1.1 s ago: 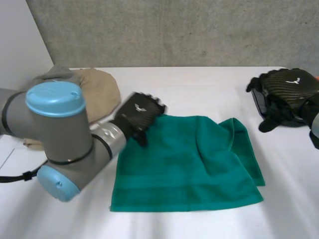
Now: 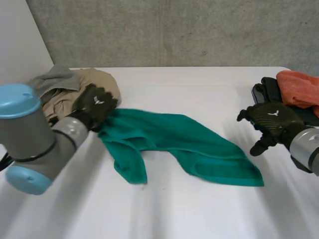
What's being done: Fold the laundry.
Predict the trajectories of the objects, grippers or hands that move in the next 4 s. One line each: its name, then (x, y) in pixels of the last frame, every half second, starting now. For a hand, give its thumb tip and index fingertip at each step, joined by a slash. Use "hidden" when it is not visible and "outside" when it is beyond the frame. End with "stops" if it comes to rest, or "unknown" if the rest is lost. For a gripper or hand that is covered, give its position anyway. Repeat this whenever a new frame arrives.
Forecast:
green towel: (179, 147) (180, 147) (180, 147) (174, 110) (160, 50) (162, 111) (166, 111) stops
left robot hand: (102, 129)/(114, 107) (100, 141)/(112, 119) (99, 152)/(111, 132) (98, 159)/(110, 139) outside (82, 120)/(85, 110) (75, 116)/(78, 106) (74, 118)/(77, 108) (71, 129)/(74, 119)
right robot hand: (252, 153)/(238, 119) (247, 154)/(235, 129) (243, 156)/(232, 139) (240, 157)/(230, 144) outside (247, 125)/(238, 115) (260, 139)/(254, 132) (259, 147)/(251, 132) (270, 137)/(264, 130)

